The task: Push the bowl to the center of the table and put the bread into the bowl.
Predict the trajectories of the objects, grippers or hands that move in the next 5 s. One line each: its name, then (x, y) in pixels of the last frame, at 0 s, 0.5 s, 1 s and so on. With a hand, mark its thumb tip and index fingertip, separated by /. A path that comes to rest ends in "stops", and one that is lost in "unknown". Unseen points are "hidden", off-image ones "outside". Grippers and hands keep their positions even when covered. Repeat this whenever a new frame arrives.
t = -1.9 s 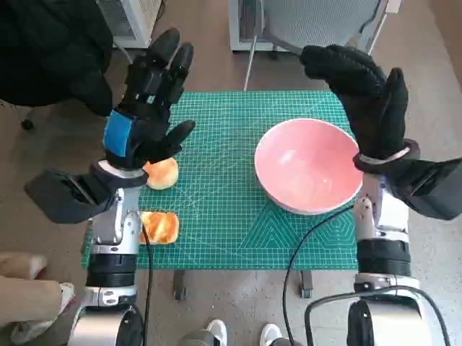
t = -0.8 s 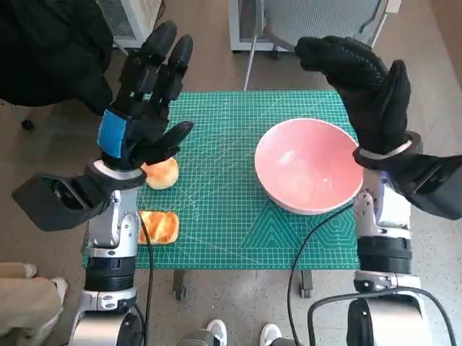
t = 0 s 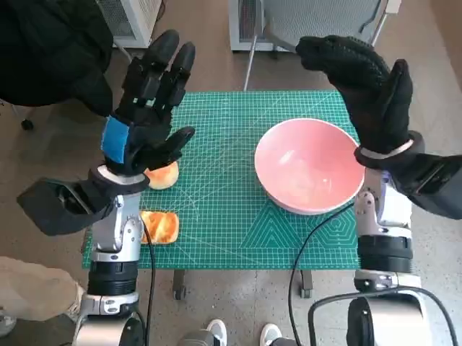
pink bowl: (310, 167) (310, 167) (310, 167) (310, 167) (310, 167) (310, 167) (310, 167) (310, 167) (308, 167) (302, 168) (297, 169)
left robot hand: (193, 130)/(191, 45) (193, 130)/(191, 45) (192, 131)/(190, 47) (192, 132)/(189, 49) (190, 134)/(188, 51) (189, 137)/(186, 54) (187, 138)/(184, 55) (186, 139)/(182, 56) (184, 140)/(180, 57) (181, 141)/(177, 57) (179, 142)/(174, 58)
right robot hand: (401, 61)/(300, 44) (424, 57)/(328, 41) (441, 59)/(367, 43) (459, 61)/(405, 45) (450, 70)/(401, 58) (440, 80)/(396, 72) (430, 93)/(390, 88) (423, 104)/(386, 101) (416, 111)/(381, 108) (405, 114)/(370, 111) (394, 117)/(360, 114)

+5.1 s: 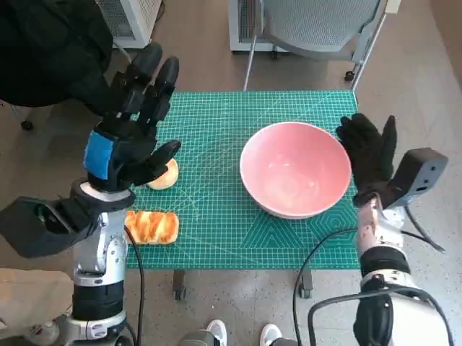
pink bowl: (295, 170) (284, 173) (272, 178) (257, 179) (248, 179) stops
left robot hand: (179, 143)/(174, 59) (176, 146)/(169, 62) (171, 148)/(162, 63) (166, 147)/(154, 65) (160, 149)/(149, 68) (157, 153)/(144, 72) (152, 152)/(139, 71) (161, 161)/(148, 70) (150, 212)/(159, 85) (151, 235)/(164, 109) (148, 245)/(164, 134)
right robot hand: (392, 117)/(357, 115) (376, 115)/(343, 113) (360, 112)/(326, 110) (342, 104)/(308, 104) (330, 98)/(296, 99) (329, 94)/(296, 95) (365, 64)/(323, 58) (393, 45)/(309, 32) (410, 50)/(314, 31) (404, 54)/(309, 35) (400, 56)/(305, 38)

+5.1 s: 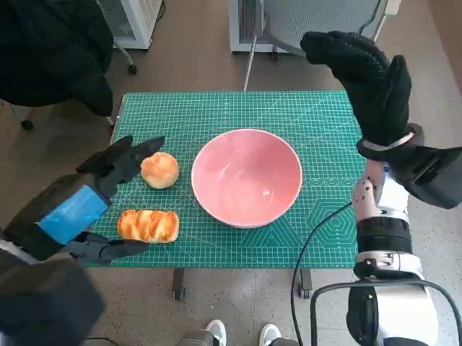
left robot hand: (147, 247)/(164, 139) (142, 247)/(158, 163) (145, 251)/(165, 177) (149, 253)/(171, 184) (151, 254)/(174, 187) (152, 253)/(172, 189) (152, 252)/(170, 192) (152, 251)/(167, 195) (151, 249)/(165, 206) (150, 247)/(164, 218) (149, 241)/(166, 212)
right robot hand: (399, 57)/(305, 38) (397, 59)/(303, 40) (401, 57)/(305, 39) (403, 56)/(305, 39) (402, 57)/(302, 41) (403, 58)/(301, 41) (405, 59)/(302, 42) stops

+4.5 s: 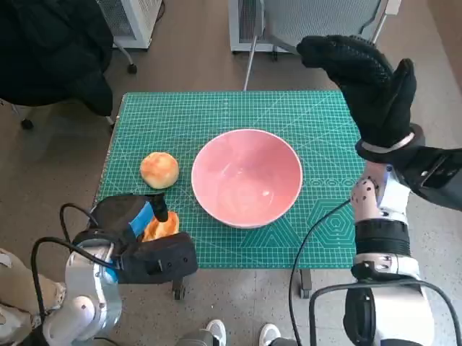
long ridged bread: (148, 227) (148, 222) (149, 216) (150, 198) (150, 198) (150, 198) (150, 198) (150, 198) (149, 203) (146, 212) (145, 216)
left robot hand: (150, 247)/(164, 218) (149, 241)/(166, 212) (148, 236)/(167, 207) (147, 230)/(166, 196) (147, 233)/(166, 194) (147, 237)/(166, 190) (148, 237)/(164, 177) (152, 231)/(162, 163) (154, 227)/(164, 161) (153, 228)/(165, 163) (152, 230)/(166, 167)
right robot hand: (406, 61)/(301, 43) (408, 62)/(301, 43) (409, 63)/(302, 43) (409, 63)/(302, 44) (408, 65)/(301, 46) (407, 66)/(301, 48) (404, 67)/(299, 49) stops
human hand: outside outside outside outside outside outside outside (88, 212)/(109, 186) (125, 215)/(138, 188) (121, 223)/(135, 195) (115, 223)/(131, 195)

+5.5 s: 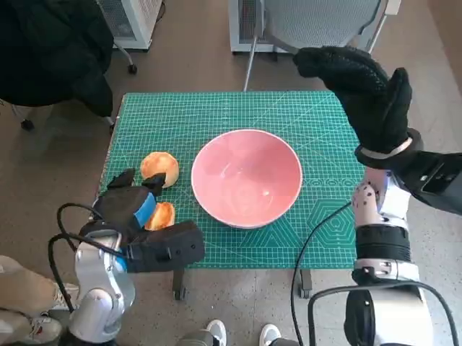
long ridged bread: (145, 216) (145, 216) (145, 215) (143, 210) (142, 204) (141, 204) (140, 200) (140, 190) (140, 180) (157, 166) (186, 150)
round bun: (160, 171) (160, 171) (160, 170) (160, 164) (161, 161) (161, 161) (161, 161) (161, 161) (161, 161) hidden hidden
left robot hand: (150, 233)/(165, 174) (149, 232)/(161, 180) (148, 230)/(158, 185) (147, 226)/(156, 187) (146, 220)/(155, 182) (145, 220)/(156, 182) (145, 217)/(158, 176) (145, 211)/(161, 165) (145, 205)/(164, 154) (161, 193)/(183, 140) (188, 176)/(214, 124)
human hand: outside outside outside outside outside outside outside outside (139, 162)/(157, 134) (141, 166)/(160, 139) (144, 173)/(164, 147)

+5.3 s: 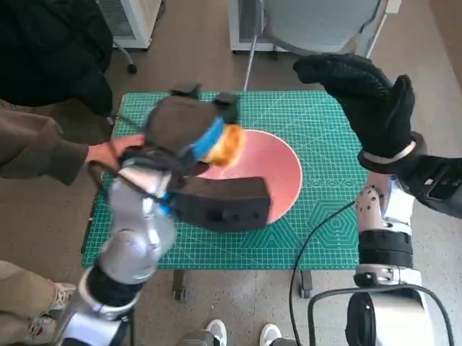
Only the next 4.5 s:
long ridged bread: (204, 141) (223, 142) (241, 144) (247, 154) (243, 172) (245, 189) stops
left robot hand: (204, 167)/(232, 114) (223, 165)/(250, 119) (241, 164)/(268, 124) (244, 167)/(273, 129) (237, 168)/(275, 117) (231, 165)/(276, 111) (223, 153)/(265, 93) (193, 149)/(235, 85) (143, 162)/(186, 94) (129, 172)/(167, 100)
right robot hand: (404, 76)/(297, 63) (407, 78)/(300, 63) (409, 79)/(303, 62) (410, 80)/(304, 62) (407, 82)/(302, 64) (406, 83)/(302, 65) (405, 83)/(302, 65) (402, 81)/(299, 66) (396, 81)/(293, 67) (397, 81)/(293, 67)

